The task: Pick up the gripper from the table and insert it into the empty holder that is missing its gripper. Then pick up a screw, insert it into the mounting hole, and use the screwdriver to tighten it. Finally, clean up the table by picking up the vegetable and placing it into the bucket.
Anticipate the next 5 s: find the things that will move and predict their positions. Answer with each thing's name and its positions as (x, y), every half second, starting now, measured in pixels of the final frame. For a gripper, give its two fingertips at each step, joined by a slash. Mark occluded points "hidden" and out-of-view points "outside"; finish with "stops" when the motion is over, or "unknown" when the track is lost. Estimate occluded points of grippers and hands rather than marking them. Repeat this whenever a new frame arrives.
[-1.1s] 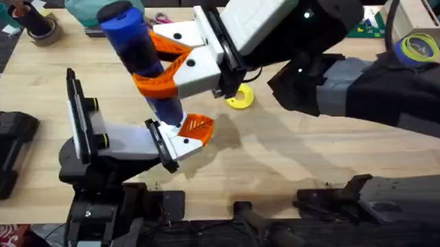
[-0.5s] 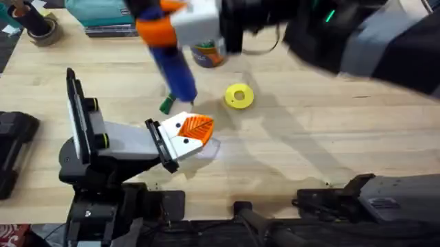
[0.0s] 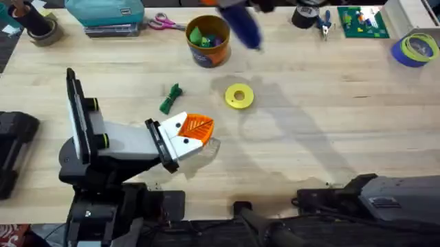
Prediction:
blue electric screwdriver: (236, 12) (291, 29) (309, 89) stops
green toy vegetable: (170, 99) (170, 99) (170, 99) hidden hidden hidden (170, 99) (170, 99) (170, 99) (167, 90) (163, 80)
robot's left gripper: (214, 122)/(214, 122) (214, 122)/(214, 122) (214, 122)/(214, 122) (205, 108)/(223, 138) (191, 93)/(217, 120) (147, 61)/(184, 74) (138, 58)/(172, 64) (144, 79)/(175, 88) (156, 94)/(183, 103) (170, 100)/(172, 100) (166, 82)/(166, 82)
robot's right gripper: outside (275, 29)/(275, 29) (296, 90)/(296, 89) (295, 100)/(295, 72) (290, 50)/(315, 21) (307, 31)/(347, 7) (301, 60)/(337, 44) (296, 72)/(330, 61) (301, 72)/(336, 60) stops

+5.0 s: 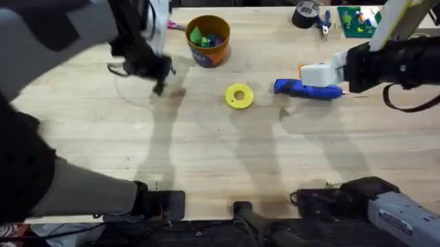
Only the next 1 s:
green toy vegetable: (163, 80) (165, 5) (217, 12)
robot's left gripper: (166, 82)/(166, 82) outside (215, 18)/(215, 18)

